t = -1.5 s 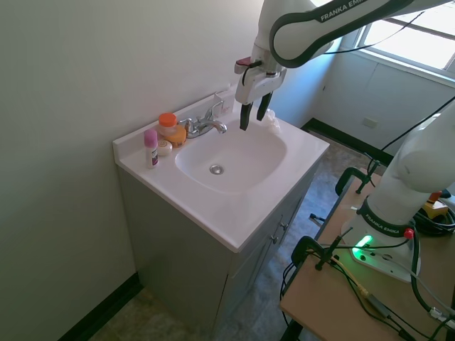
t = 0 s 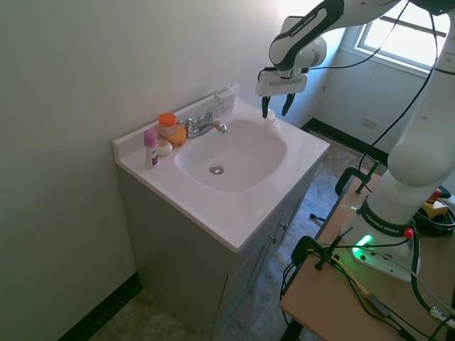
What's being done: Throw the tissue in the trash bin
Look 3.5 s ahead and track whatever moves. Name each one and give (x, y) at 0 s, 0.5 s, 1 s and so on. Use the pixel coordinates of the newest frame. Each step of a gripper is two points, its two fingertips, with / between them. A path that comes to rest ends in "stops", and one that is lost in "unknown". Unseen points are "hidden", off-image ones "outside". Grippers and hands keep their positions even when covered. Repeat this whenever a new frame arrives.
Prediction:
crumpled white tissue: (272, 121) (274, 123) (274, 123) (276, 121) (278, 110) (285, 110) (289, 119) hidden
gripper: (284, 114)/(267, 116) (285, 120)/(268, 123) (282, 121)/(270, 123) (277, 122)/(271, 122) (275, 111)/(275, 111) (297, 97)/(297, 97) (292, 120)/(292, 120) (291, 122)/(291, 122)

